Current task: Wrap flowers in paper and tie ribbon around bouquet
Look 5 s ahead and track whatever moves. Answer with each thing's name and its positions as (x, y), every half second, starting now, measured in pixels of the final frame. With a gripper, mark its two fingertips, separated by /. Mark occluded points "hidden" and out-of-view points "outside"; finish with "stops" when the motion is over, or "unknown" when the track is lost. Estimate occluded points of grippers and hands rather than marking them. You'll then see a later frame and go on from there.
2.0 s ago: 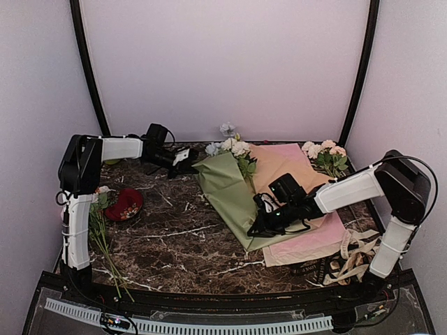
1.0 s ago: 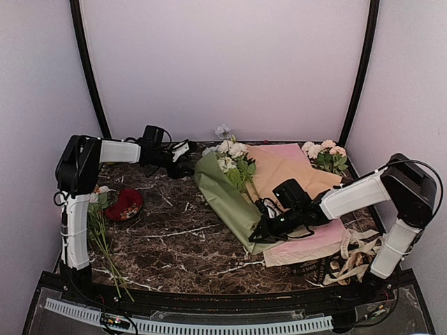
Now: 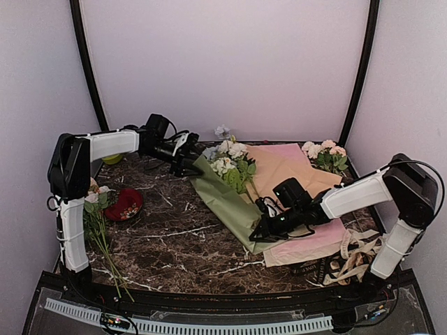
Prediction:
robot's left gripper: (206, 160)/(202, 173) (213, 156)/(213, 157) (226, 159)/(226, 159) (226, 160)/(226, 160) (231, 158)/(231, 159) (222, 146)/(230, 158) (205, 125)/(220, 137) (260, 227)/(260, 234) (258, 236)/(259, 242) (244, 224)/(245, 228) (226, 209)/(228, 212)
robot's right gripper: (250, 239)/(251, 239) (252, 233)/(253, 234) (256, 231)/(262, 232) (263, 219)/(263, 219) (270, 224)/(270, 225) stops

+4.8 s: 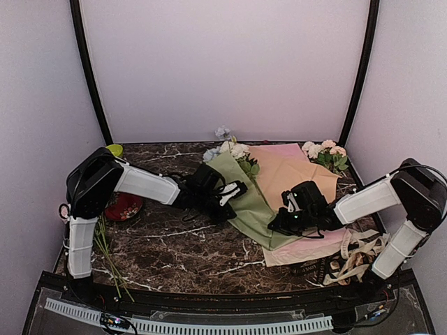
robot's left gripper: (232, 213)/(234, 216) (215, 203)/(218, 205) (196, 191)/(199, 193) (188, 182)/(191, 185) (200, 183)/(203, 186) (194, 183)/(197, 185) (174, 173)/(178, 174) (198, 178)/(201, 180) (193, 177)/(196, 178) (180, 180)/(184, 181) (256, 215)/(258, 219)

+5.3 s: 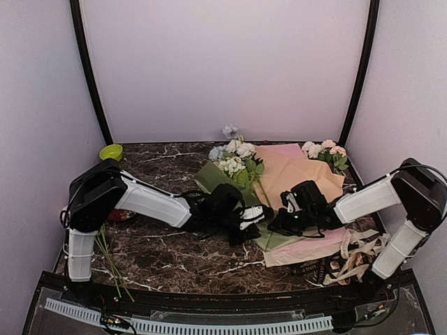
robot's left gripper: (259, 232)/(260, 237) (264, 243)/(264, 247) (249, 226)/(250, 229) (239, 216)/(240, 219) (222, 199)/(226, 211) (205, 162)/(211, 182) (219, 173)/(219, 173) (226, 167)/(226, 167) (228, 165)/(229, 166) stops

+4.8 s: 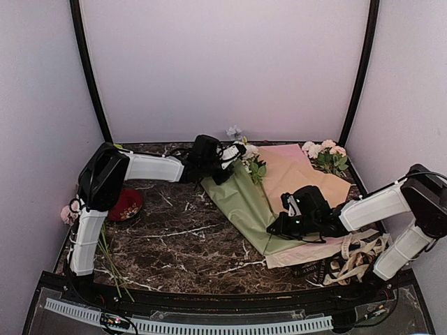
green and peach wrapping paper: (274, 196) (274, 196) (274, 195) (274, 195) (274, 195) (275, 195) (274, 195) (273, 195) (272, 194) (270, 193) (255, 188)
robot's left gripper: (230, 166)/(230, 166) (220, 146)/(230, 157) (221, 140)/(231, 153) (251, 207)/(255, 219) (255, 209)/(259, 220) stops
robot's right gripper: (268, 231)/(268, 231) (269, 234)/(269, 234) (269, 234)/(270, 234) (269, 234)/(270, 234) (271, 234)/(272, 234) (292, 217)/(302, 223) (314, 223)/(327, 238) (312, 228)/(321, 239) (316, 231)/(317, 232) (306, 214)/(306, 214) (277, 215)/(278, 215)

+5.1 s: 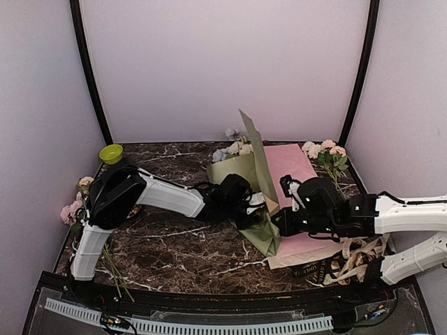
green and peach wrapping paper: (251, 186) (244, 189) (238, 189) (233, 188) (230, 187) (230, 187) (230, 188) (230, 190) (229, 193) (228, 195) (228, 196)
robot's left gripper: (255, 208)/(260, 220) (252, 208)/(257, 219) (238, 198)/(246, 209) (183, 163)/(196, 169) (167, 185)/(181, 185) (199, 205)/(211, 205) (212, 201)/(212, 201) (204, 209)/(204, 209) (202, 209)/(203, 209) (200, 204)/(202, 203) (172, 170)/(189, 171)
robot's right gripper: (272, 219)/(273, 219) (255, 242)/(256, 242) (250, 250)/(250, 250) (248, 251)/(249, 250) (247, 250)/(247, 250) (245, 250)/(246, 250) (245, 251)/(246, 249) (237, 243)/(244, 234) (232, 233)/(236, 229) (227, 256)/(229, 253) (226, 254)/(228, 252)

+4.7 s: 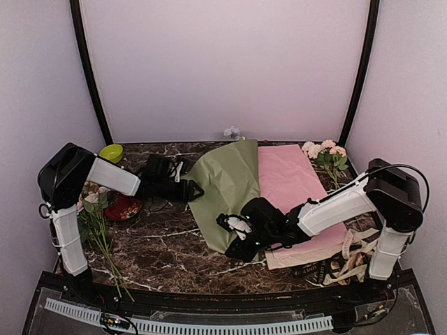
robot's left gripper: (191, 193)/(203, 193) (196, 183)/(209, 186) (205, 211)/(217, 214) (206, 211)/(218, 214) (205, 211)/(217, 214) (205, 208)/(216, 212) (203, 205)/(214, 209) (196, 203)/(207, 206) (210, 194)/(220, 200) (205, 186)/(216, 193) (212, 198)/(222, 204)
robot's right gripper: (227, 255)/(228, 253) (226, 254)/(228, 252) (223, 250)/(226, 247) (237, 210)/(241, 208) (225, 213)/(227, 212) (235, 185)/(237, 186) (228, 209)/(230, 209) (233, 233)/(234, 233) (230, 235)/(232, 234) stops

